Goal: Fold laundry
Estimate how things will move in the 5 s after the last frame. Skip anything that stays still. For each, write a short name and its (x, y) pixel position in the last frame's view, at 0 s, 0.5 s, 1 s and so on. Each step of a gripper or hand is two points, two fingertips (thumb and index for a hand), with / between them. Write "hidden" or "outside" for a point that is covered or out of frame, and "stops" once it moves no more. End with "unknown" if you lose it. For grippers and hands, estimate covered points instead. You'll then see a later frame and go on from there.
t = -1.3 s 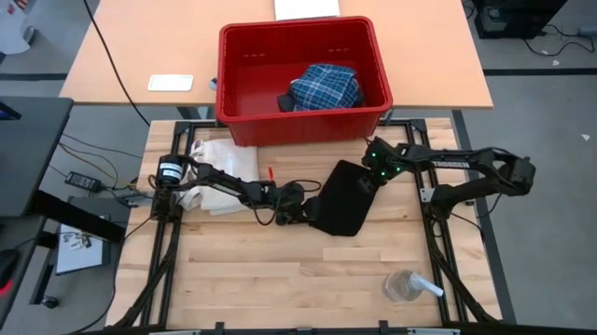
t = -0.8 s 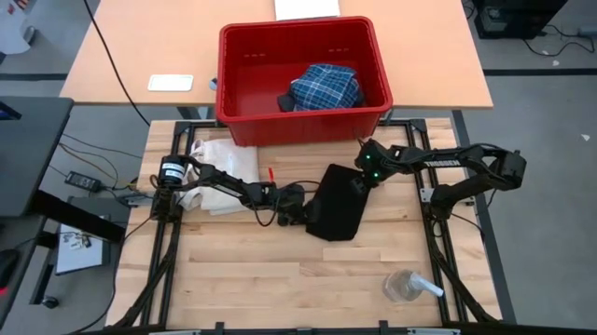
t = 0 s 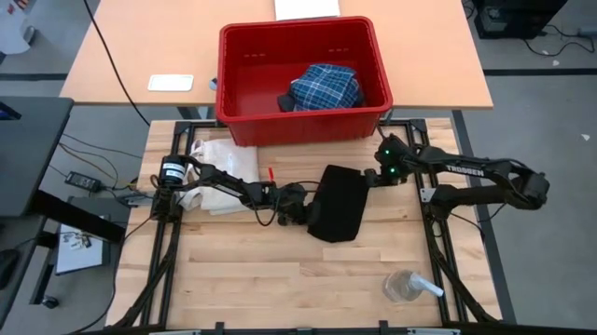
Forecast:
black folded cloth: (338, 204) (338, 204) (338, 204) (338, 205) (337, 198) (337, 191) (335, 162) (330, 122) (325, 82) (324, 78) (326, 83)
hand on the right: outside outside outside outside outside outside outside outside (370, 324)/(394, 314) (377, 316)/(402, 306) (388, 319)/(412, 308)
robot's left gripper: (317, 222)/(317, 222) (320, 221)/(321, 221) (320, 223)/(320, 223) (320, 224)/(320, 224) (320, 227)/(320, 227) (327, 213)/(327, 213) (324, 169)/(324, 169) (319, 97)/(319, 97) (301, 73)/(301, 73) (301, 76)/(303, 75) (301, 89)/(307, 88)
robot's right gripper: (361, 186)/(374, 186) (356, 187)/(372, 191) (348, 180)/(362, 186) (344, 183)/(357, 189) (346, 184)/(352, 186) (338, 180)/(339, 181) (336, 142)/(337, 142) (343, 91)/(344, 91) (338, 72)/(339, 72) (335, 67)/(339, 68) (351, 66)/(364, 67)

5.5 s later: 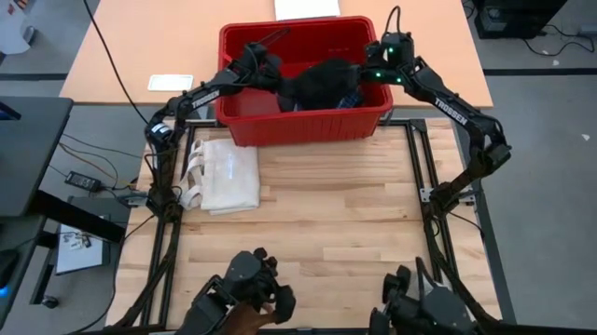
hand on the left: (275, 315)/(249, 298) (260, 319)/(232, 302) outside outside outside outside outside outside outside outside outside
robot's left gripper: (294, 86)/(301, 89) (283, 77)/(293, 84) (254, 54)/(269, 62) (256, 81)/(270, 94) (249, 128)/(260, 137) (242, 152)/(250, 156) (238, 160)/(244, 163) (239, 164)/(244, 167) (248, 169)/(251, 175) (248, 184)/(250, 192) (248, 193)/(249, 201)
robot's right gripper: (335, 71)/(343, 69) (336, 62)/(341, 60) (368, 51)/(371, 48) (409, 66)/(416, 59) (413, 113)/(420, 109) (398, 140)/(402, 137) (393, 146)/(396, 145) (396, 141)/(399, 142) (403, 135)/(405, 129) (393, 150)/(396, 139) (383, 167)/(383, 155)

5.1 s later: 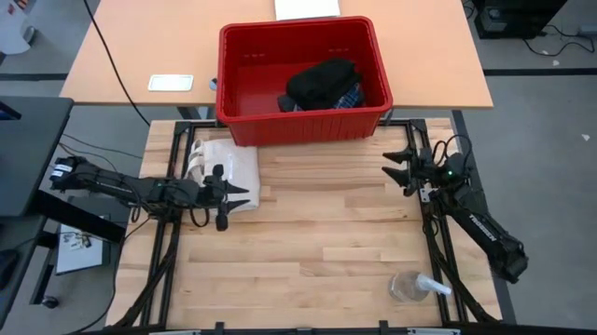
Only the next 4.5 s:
robot's left gripper: (249, 192)/(250, 200) (264, 187)/(266, 194) (275, 205)/(275, 213) (268, 214)/(268, 223) (263, 207)/(264, 214) (263, 207)/(264, 214) (245, 207)/(246, 215) (237, 199)/(237, 207) (229, 193)/(229, 201) (229, 193)/(229, 201)
robot's right gripper: (383, 168)/(383, 155) (380, 166)/(381, 153) (381, 188)/(377, 172) (379, 195)/(376, 178) stops

